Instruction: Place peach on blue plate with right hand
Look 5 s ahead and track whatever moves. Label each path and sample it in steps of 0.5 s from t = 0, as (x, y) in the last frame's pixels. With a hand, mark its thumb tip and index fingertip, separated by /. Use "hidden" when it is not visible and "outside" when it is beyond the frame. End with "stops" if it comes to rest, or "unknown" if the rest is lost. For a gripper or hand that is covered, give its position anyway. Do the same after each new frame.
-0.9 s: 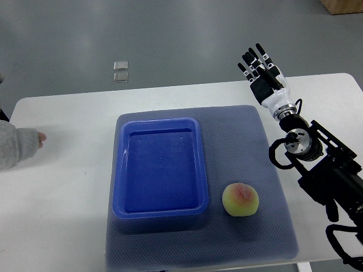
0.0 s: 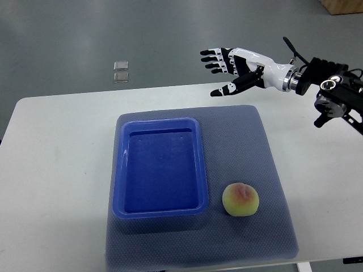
yellow-red peach: (240, 199) (240, 199) (240, 199) (240, 199) (240, 199) (240, 198) (241, 160) (267, 91) (164, 112) (158, 147) (160, 149)
right robot hand: (212, 94)/(201, 53) (247, 134)/(211, 107) (251, 171)/(210, 146) (248, 189)/(213, 163) (252, 204)/(220, 176) (254, 212)/(225, 184) (255, 175)/(228, 147) (282, 108)/(250, 77) (176, 126)/(155, 96) (168, 159)/(151, 133) (172, 114)/(163, 82)

